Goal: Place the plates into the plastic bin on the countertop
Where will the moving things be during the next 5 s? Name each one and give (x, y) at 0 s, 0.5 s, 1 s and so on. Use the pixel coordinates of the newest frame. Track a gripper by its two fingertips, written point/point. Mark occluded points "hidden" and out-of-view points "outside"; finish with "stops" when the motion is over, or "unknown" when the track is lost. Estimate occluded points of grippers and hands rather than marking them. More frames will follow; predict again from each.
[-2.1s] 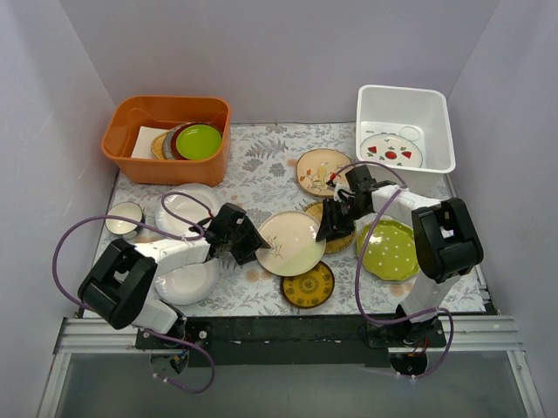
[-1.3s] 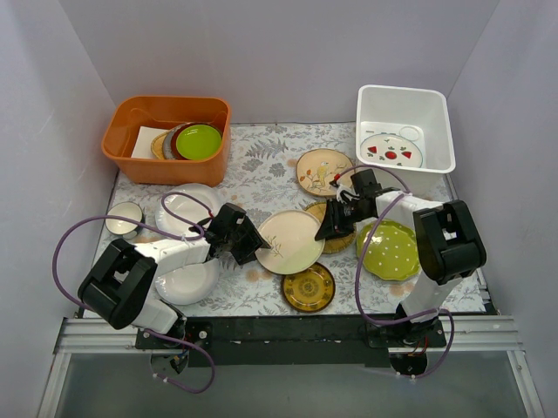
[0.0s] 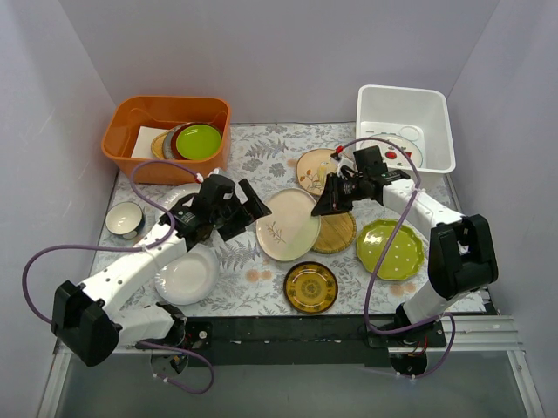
cream and green sprig plate: (289, 225) (291, 199) (314, 173) (351, 146) (387, 126) (401, 126) (402, 131) (395, 142) (394, 145) (394, 146) (396, 152)
robot's left gripper: (245, 228)/(270, 211) (243, 224)/(268, 207) (245, 231)/(268, 215) (245, 242)/(268, 225) (247, 246)/(269, 229) (246, 250)/(268, 234) (246, 254)/(268, 238) (247, 254)/(268, 238) (246, 258)/(268, 242) stops
robot's right gripper: (312, 213)/(314, 213) (313, 191)/(315, 191) (329, 166)/(331, 166) (373, 136)/(375, 137) (418, 127)/(419, 129) (429, 124)/(431, 126) (428, 130)/(430, 132) (417, 149)/(418, 151) (414, 152)/(415, 154) (413, 149)/(416, 153) (409, 159)/(416, 167)

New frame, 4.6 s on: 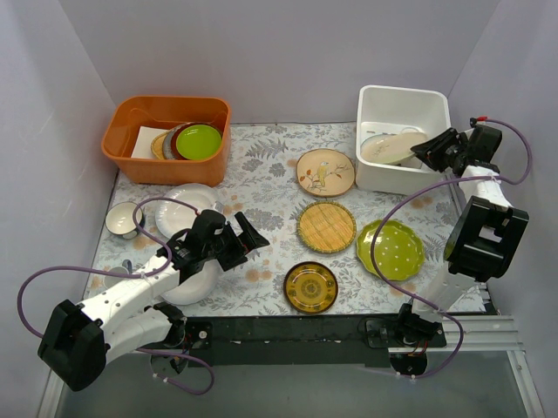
cream and green sprig plate: (394, 148) (397, 153) (401, 157) stops
white plastic bin: (405, 139) (409, 143) (413, 147) stops
robot's left gripper: (247, 258)/(268, 242) (247, 258)/(268, 242) (247, 256)/(268, 240) (247, 257)/(268, 240) (247, 257)/(268, 241) (247, 256)/(267, 240) (246, 262)/(266, 245) (249, 267)/(269, 250) (271, 271)/(296, 260) (305, 269)/(333, 262) (322, 264)/(350, 257)
robot's right gripper: (413, 149)/(417, 154) (407, 161)/(414, 169) (405, 171)/(414, 182) (413, 138)/(424, 151) (373, 133)/(387, 142) (358, 161)/(372, 166) (348, 209)/(362, 212) (345, 244)/(359, 247) (346, 253)/(359, 257) (354, 258)/(369, 261) (360, 262)/(376, 265)

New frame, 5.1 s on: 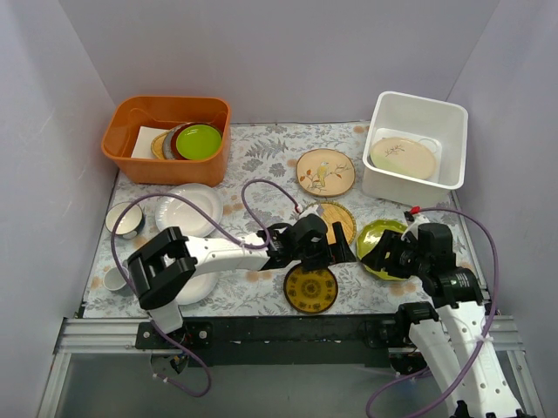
green polka dot plate: (390, 250) (390, 250) (390, 250) (390, 250) (393, 252) (395, 260) (391, 266) (392, 269) (394, 270) (397, 270) (402, 278)
robot's left gripper: (328, 265)/(355, 259) (352, 262)/(377, 255) (360, 272)/(382, 267) (368, 274)/(379, 271) (371, 274)/(376, 272) (365, 276)/(370, 275) (362, 271)/(365, 270) (364, 260)/(365, 260) (352, 270)/(370, 267) (358, 279)/(373, 276) (370, 277)/(373, 277)
robot's right gripper: (363, 259)/(379, 263) (383, 238)/(399, 242) (394, 234)/(411, 239) (393, 236)/(411, 240) (390, 238)/(408, 243) (389, 240)/(406, 244) (387, 241)/(404, 246) (384, 244)/(401, 248) stops

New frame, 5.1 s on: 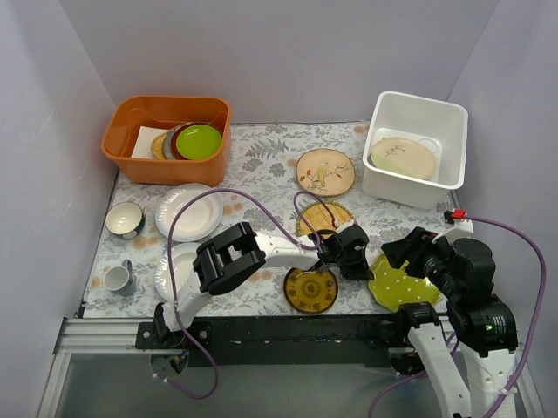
green polka dot plate: (404, 280) (399, 280) (376, 269) (371, 256) (361, 240) (350, 236) (346, 240) (344, 241) (340, 243) (340, 257) (342, 253)
robot's left gripper: (370, 277)/(372, 277) (365, 275)/(366, 274) (343, 265)/(345, 265) (338, 251)/(340, 250) (323, 236)/(325, 235) (313, 234)/(315, 233) (309, 239)/(310, 239) (307, 240)/(309, 240) (303, 244)/(305, 244) (295, 245)/(314, 238) (285, 247)/(312, 237)
robot's right gripper: (384, 245)/(401, 249) (383, 246)/(400, 250) (379, 246)/(403, 252) (378, 246)/(404, 252) (378, 246)/(404, 251) (367, 247)/(391, 252) (359, 248)/(379, 253) (359, 250)/(371, 253) stops

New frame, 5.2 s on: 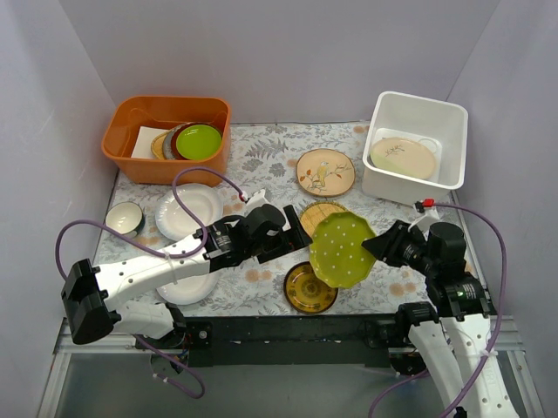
green polka dot plate: (343, 250) (345, 214) (355, 178) (383, 151) (401, 144) (410, 145) (416, 145) (412, 149) (405, 150) (404, 152) (402, 154)
robot's left gripper: (283, 250)/(311, 239) (280, 252)/(310, 241) (280, 254)/(310, 244) (275, 257)/(305, 247) (272, 266)/(302, 257) (272, 269)/(301, 260) (273, 272)/(302, 262) stops
robot's right gripper: (364, 242)/(368, 243) (366, 206)/(371, 207) (372, 171)/(378, 172) (407, 144)/(412, 147) (433, 138)/(434, 143) (433, 151)/(433, 156) (437, 154)/(438, 159) (434, 151)/(435, 156) (424, 151)/(426, 156) (421, 155)/(424, 160) (414, 154)/(424, 167)

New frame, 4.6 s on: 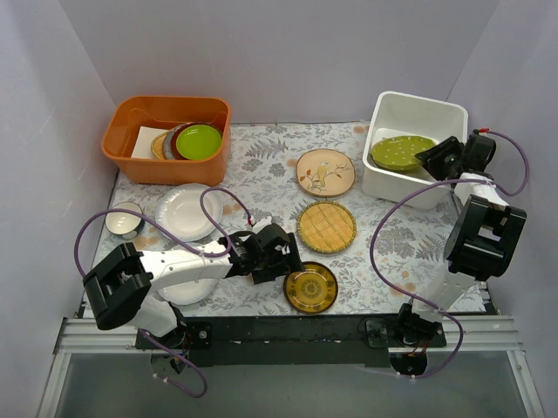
robot's left gripper: (274, 277)/(303, 268) (276, 273)/(304, 264) (274, 273)/(302, 264) (270, 274)/(299, 265) (266, 272)/(295, 262) (262, 274)/(291, 263) (275, 258)/(302, 245) (288, 215)/(312, 202) (295, 201)/(316, 189) (299, 193)/(312, 185) (306, 189)/(309, 187)
robot's right gripper: (418, 155)/(424, 164) (414, 155)/(424, 168) (421, 157)/(433, 171) (423, 145)/(436, 159) (405, 138)/(422, 150) (390, 171)/(408, 180) (377, 213)/(395, 220) (370, 237)/(388, 245) stops

